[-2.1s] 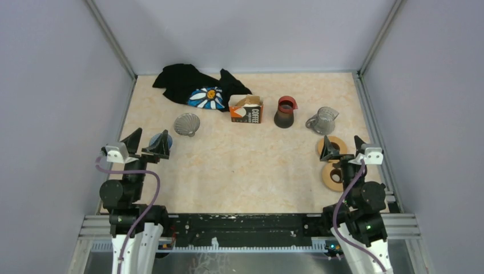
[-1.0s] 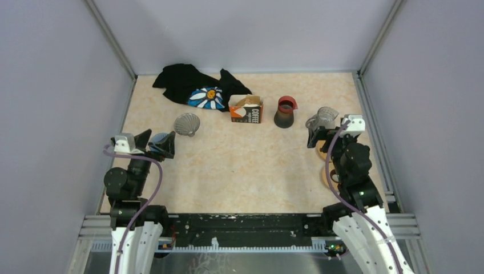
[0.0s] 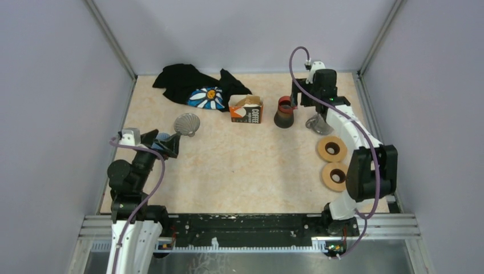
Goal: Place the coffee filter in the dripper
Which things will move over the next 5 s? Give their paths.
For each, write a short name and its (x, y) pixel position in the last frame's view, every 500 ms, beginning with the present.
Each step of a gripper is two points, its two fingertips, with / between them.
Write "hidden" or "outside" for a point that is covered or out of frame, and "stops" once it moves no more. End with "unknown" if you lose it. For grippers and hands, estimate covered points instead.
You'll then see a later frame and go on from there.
dark carafe with red rim: (285, 113) (285, 113) (285, 114) (276, 124) (255, 139) (241, 149) (238, 154) stops
robot's right gripper: (291, 98)/(309, 97) (290, 103)/(298, 101) (291, 105)/(293, 105) (286, 115)/(286, 114) (261, 130)/(261, 129) (243, 139)/(244, 139) (243, 144)/(244, 144) (240, 146)/(243, 144) (238, 143)/(247, 138) (257, 140)/(276, 133) (285, 143)/(308, 143)

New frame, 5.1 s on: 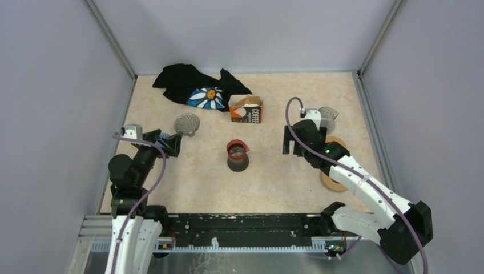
wooden ring holder: (337, 176) (337, 176) (337, 176) (337, 176) (337, 176) (329, 175) (314, 165) (293, 148) (271, 140) (252, 141) (241, 142)
robot's left gripper: (161, 129)/(181, 132) (162, 129)/(182, 132) (161, 129)/(181, 132) (161, 129)/(181, 132) (161, 129)/(181, 132) (161, 129)/(181, 132) (161, 129)/(181, 132) (161, 129)/(181, 132) (155, 131)/(175, 130) (146, 133)/(167, 129) (145, 134)/(166, 129)
robot's right gripper: (287, 144)/(311, 145) (311, 152)/(332, 163) (318, 161)/(336, 174) (321, 165)/(334, 175) (323, 168)/(333, 175) (318, 169)/(326, 174) (301, 159)/(311, 162) (277, 145)/(287, 144) (255, 141)/(264, 138) (235, 145)/(244, 140) (229, 152)/(236, 145)

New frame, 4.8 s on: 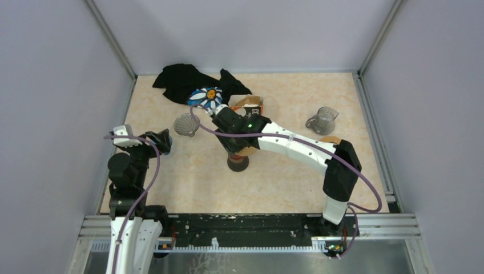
robot's right gripper: (230, 149)/(238, 143) (227, 152)/(234, 146) (223, 153)/(230, 147) (223, 156)/(230, 149) (223, 156)/(231, 149) (222, 158)/(232, 148) (223, 152)/(236, 141) (248, 140)/(263, 131) (256, 143)/(271, 136) stops

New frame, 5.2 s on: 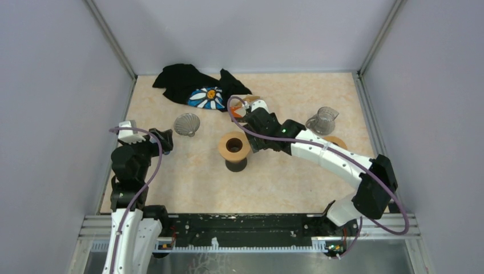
blue ribbed dripper: (161, 143) (161, 143) (161, 143) (161, 143) (161, 143) (159, 140) (159, 135) (172, 131) (201, 134) (219, 136) (230, 138)
robot's left gripper: (150, 135)/(170, 130) (147, 139)/(166, 129) (141, 152)/(158, 138) (147, 155)/(156, 145) (153, 154)/(156, 150) (153, 150)/(154, 149) (149, 140)/(149, 140) (161, 132)/(161, 132) (194, 135)/(195, 135) (214, 135)/(214, 135) (223, 137)/(223, 137)
robot's right gripper: (256, 143)/(272, 136) (265, 140)/(284, 134) (269, 142)/(292, 136) (272, 140)/(296, 136) (273, 140)/(297, 135) (272, 140)/(297, 136) (269, 143)/(293, 138) (266, 139)/(289, 134) (261, 137)/(284, 132) (257, 141)/(279, 135) (255, 141)/(276, 135)

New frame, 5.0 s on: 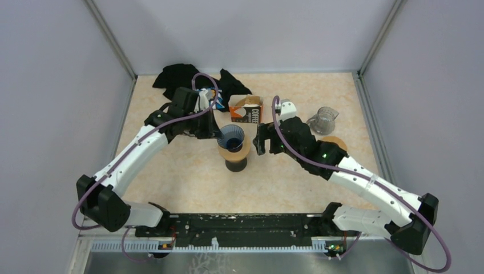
robot's left gripper: (223, 136)/(224, 136) (225, 138)/(225, 138) (226, 137)/(226, 137) (225, 138)/(226, 138) (225, 138)/(226, 138) (226, 139)/(226, 139) (226, 139)/(226, 139) (218, 133)/(226, 132) (201, 123)/(220, 122) (182, 120)/(202, 119) (178, 125)/(198, 124)
robot's right gripper: (254, 140)/(275, 134) (247, 137)/(265, 132) (243, 134)/(254, 132) (243, 135)/(246, 134) (243, 134)/(244, 134) (243, 136)/(244, 135) (243, 135)/(244, 135) (242, 134)/(249, 132) (254, 121)/(268, 119) (260, 110)/(277, 105) (257, 100)/(270, 95)

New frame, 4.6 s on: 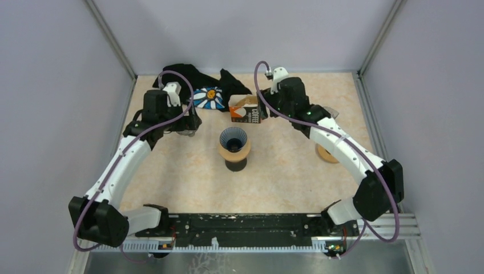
orange coffee filter box: (247, 109) (247, 109) (247, 109) (249, 111) (260, 117) (264, 116) stops
robot's right gripper: (259, 108)/(275, 101) (259, 100)/(270, 97) (260, 104)/(266, 104) (264, 103)/(265, 103) (271, 100)/(271, 99) (271, 93)/(272, 93) (268, 93)/(270, 91) (270, 88)/(277, 85) (263, 93)/(270, 93) (260, 96)/(264, 96) (262, 96)/(264, 96)

